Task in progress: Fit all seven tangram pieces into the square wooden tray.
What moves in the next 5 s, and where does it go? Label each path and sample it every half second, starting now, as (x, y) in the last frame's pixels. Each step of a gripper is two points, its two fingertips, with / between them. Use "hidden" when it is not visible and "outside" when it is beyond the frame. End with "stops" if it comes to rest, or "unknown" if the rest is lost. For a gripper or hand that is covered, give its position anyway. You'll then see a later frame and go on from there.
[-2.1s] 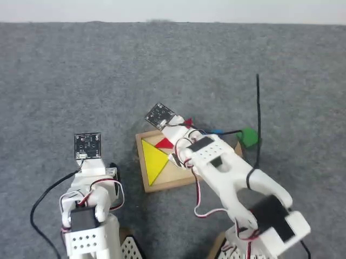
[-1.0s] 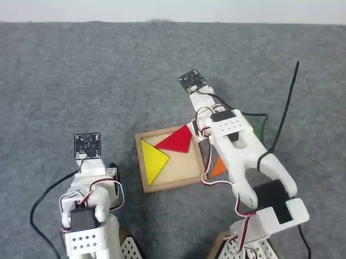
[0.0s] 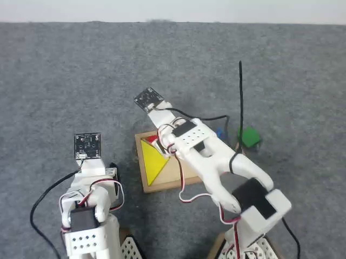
right gripper: (170, 142)/(176, 137) (164, 142)/(170, 137) (180, 137)/(186, 132) (169, 144)/(175, 139) (219, 138)/(228, 134) (219, 147)/(230, 143) (219, 156)/(232, 152) (219, 162)/(233, 158) (217, 160)/(229, 156) (215, 156)/(227, 153) (220, 157)/(232, 154)

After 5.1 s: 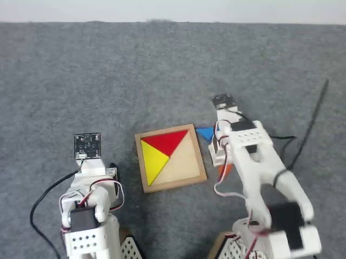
orange parallelogram: (226, 166) (206, 160) (191, 155) (187, 150) stops
tan small triangle: hidden hidden hidden hidden hidden (237, 152) hidden (237, 150) (234, 147) (230, 143) hidden
right gripper: (221, 157)/(233, 154) (200, 152)/(212, 147) (185, 148)/(196, 143) (183, 140)/(195, 135) (202, 138)/(214, 133) (229, 144)/(242, 141) (234, 148)/(249, 147) (233, 143)/(249, 144) (226, 143)/(243, 143) (223, 140)/(237, 139) (223, 138)/(235, 137)

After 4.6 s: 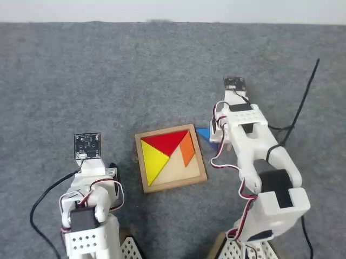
tan small triangle: (230, 142) hidden hidden hidden hidden hidden hidden hidden hidden (177, 149) (177, 149)
right gripper: (223, 140)/(236, 139) (223, 138)/(235, 137) (188, 143)/(198, 139) (181, 148)/(191, 143) (174, 153)/(184, 147) (170, 156)/(181, 149) (173, 158)/(183, 151) (175, 160)/(185, 153) (182, 153)/(192, 146) (197, 145)/(209, 139) (209, 139)/(223, 136)

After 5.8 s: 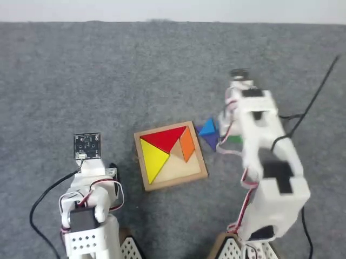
green square: (235, 135) (179, 151) (171, 161) hidden hidden hidden (170, 165) stops
blue small triangle: (208, 127) (198, 131) (198, 131) (198, 131) (198, 131) (198, 131) (198, 131) (198, 131) (198, 131) (198, 131) hidden
right gripper: (227, 131)/(245, 130) (174, 156)/(188, 145) (167, 168)/(179, 155) (166, 173)/(176, 157) (166, 172)/(176, 155) (169, 170)/(179, 155) (174, 169)/(184, 157) (174, 162)/(183, 152) (205, 135)/(218, 128) (200, 134)/(214, 128) (198, 134)/(211, 128)

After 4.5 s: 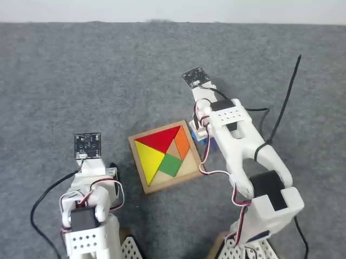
right gripper: (200, 134)/(214, 128) (198, 134)/(211, 128) (197, 134)/(208, 129) (197, 134)/(207, 128) (185, 152)/(193, 144) (172, 169)/(176, 159) (165, 176)/(166, 165) (164, 181)/(164, 169) (165, 182)/(164, 171) (164, 182)/(162, 170) (163, 182)/(160, 170)

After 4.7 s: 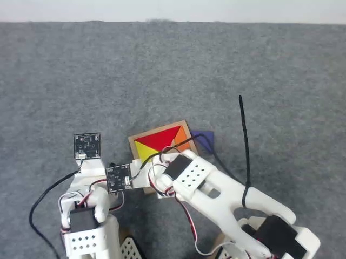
purple medium triangle: (205, 138) (205, 138) (205, 138) (205, 138) hidden hidden (206, 139) (209, 142) (215, 145) stops
right gripper: (163, 181)/(161, 169) (163, 182)/(159, 171) (163, 183)/(159, 171) (163, 184)/(158, 169) (170, 168)/(170, 154) (179, 152)/(185, 139) (198, 137)/(207, 128) (202, 140)/(211, 132) (209, 139)/(218, 131) (209, 139)/(220, 131) (212, 152)/(225, 143)

